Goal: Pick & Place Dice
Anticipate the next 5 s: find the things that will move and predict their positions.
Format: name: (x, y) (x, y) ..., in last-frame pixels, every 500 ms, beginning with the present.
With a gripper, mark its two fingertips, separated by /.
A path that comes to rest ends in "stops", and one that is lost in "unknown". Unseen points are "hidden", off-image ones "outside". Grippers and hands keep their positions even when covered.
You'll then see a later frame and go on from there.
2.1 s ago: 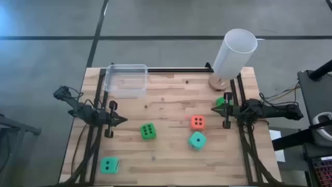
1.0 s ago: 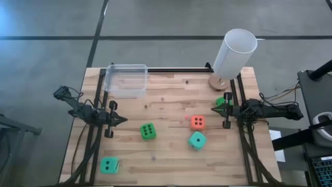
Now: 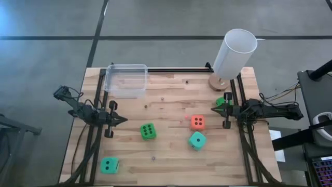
robot's left gripper: (127, 120)/(127, 121) (127, 120)/(127, 121) (127, 120)/(127, 121) (127, 120)/(127, 121) (117, 108)/(117, 109) (123, 111)/(123, 112) (129, 114)/(129, 114) (140, 117)/(140, 118) (141, 117)/(141, 118) (141, 117)/(141, 118) (147, 125)/(147, 125)
robot's right gripper: (211, 109)/(211, 109) (220, 100)/(220, 100) (229, 88)/(229, 88) (233, 82)/(233, 82) (228, 83)/(228, 83) (228, 83)/(228, 83) (228, 83)/(228, 83) (225, 98)/(225, 98) (221, 110)/(221, 110) stops

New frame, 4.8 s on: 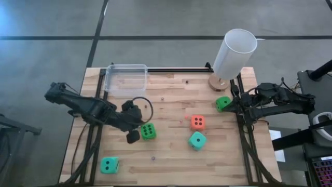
robot's left gripper: (145, 124)/(145, 124) (150, 128)/(150, 128) (149, 129)/(150, 130) (147, 125)/(151, 135) (145, 123)/(150, 135) (146, 124)/(150, 137) stops

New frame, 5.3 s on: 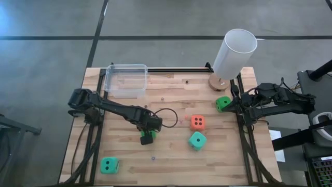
green foam die: (148, 132) (148, 132) (148, 132) (149, 132) (149, 130) (158, 132) (165, 133) (160, 127) stops
robot's left gripper: (146, 125)/(149, 138) (146, 125)/(149, 137) (146, 125)/(149, 137) (146, 125)/(149, 136) (145, 123)/(150, 134) (143, 117)/(150, 125) (145, 118)/(151, 124) (150, 120)/(159, 128) (156, 120)/(161, 132) (158, 119)/(160, 133) (159, 119)/(161, 133)

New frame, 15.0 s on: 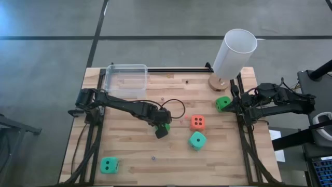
green foam die: (162, 126) (162, 126) (162, 125) (162, 125) (162, 124) (162, 123) (158, 109) (145, 86) (127, 79) (113, 74) (115, 77)
robot's left gripper: (159, 119)/(164, 130) (159, 119)/(163, 130) (158, 119)/(164, 130) (157, 119)/(164, 130) (157, 120)/(163, 130) (157, 117)/(163, 127) (151, 104)/(160, 112) (135, 85)/(146, 90) (111, 74)/(125, 76) (106, 74)/(120, 75) (108, 76)/(122, 77)

